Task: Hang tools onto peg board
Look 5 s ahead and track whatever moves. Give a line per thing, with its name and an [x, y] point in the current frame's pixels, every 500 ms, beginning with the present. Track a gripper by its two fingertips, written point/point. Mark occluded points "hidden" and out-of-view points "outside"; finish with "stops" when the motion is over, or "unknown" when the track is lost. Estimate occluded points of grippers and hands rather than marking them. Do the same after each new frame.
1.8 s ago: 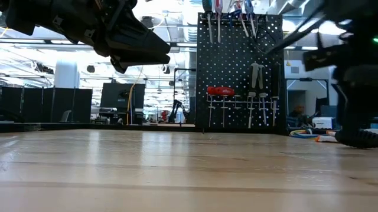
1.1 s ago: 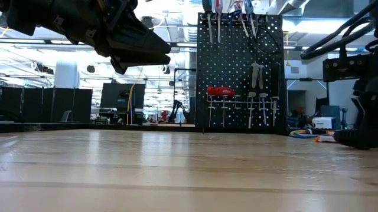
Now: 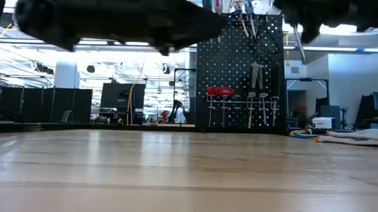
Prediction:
black-handled screwdriver: [294, 25] [289, 3] [281, 4] [273, 6] [265, 10] [256, 23] [247, 51] [246, 52] [244, 55] [243, 58] [241, 62]
robot's left gripper: [212, 32]/[216, 26] [259, 36]/[270, 27] [265, 18]/[276, 7] [271, 5]/outside outside [264, 16]/[268, 12] [254, 46]/[257, 44] [251, 50]/[255, 48] [249, 53]/[253, 51] [197, 106]/[205, 110] [194, 111]/[202, 115]
robot's right gripper: [273, 16]/[270, 23] outside outside outside outside outside outside outside/[252, 6] [239, 8]/[241, 13] [239, 28]/[243, 28] [239, 37]/[244, 37]

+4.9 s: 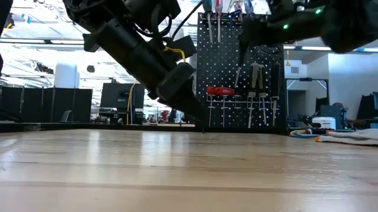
black-handled screwdriver: [242, 60] [240, 72] [239, 86] [238, 92] stops
robot's left gripper: [193, 112]/[201, 116] [194, 111]/[202, 115] [194, 111]/[202, 114] [194, 111]/[202, 114] [194, 111]/[202, 114] [194, 111]/[202, 115] [194, 72]/[200, 69] [133, 46]/[134, 42] [100, 30]/[100, 30] [97, 31]/[97, 31] [100, 45]/[100, 45]
robot's right gripper: [240, 35]/[245, 36] [235, 46]/[241, 45] [234, 63]/[240, 62] [230, 75]/[237, 73] [228, 61]/[240, 58] [245, 53]/[252, 51] [318, 56]/[310, 63] [331, 39]/[331, 39] [348, 13]/[347, 13] outside/[350, 0] [345, 20]/[344, 21]

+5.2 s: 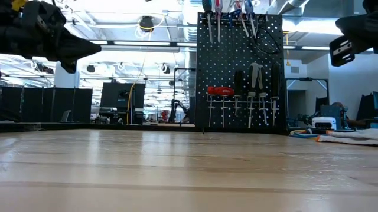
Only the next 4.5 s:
robot's right gripper: [338, 24]/[338, 25] [321, 34]/[321, 34] [303, 44]/[303, 44] [300, 45]/[300, 45] [299, 53]/[298, 53] stops

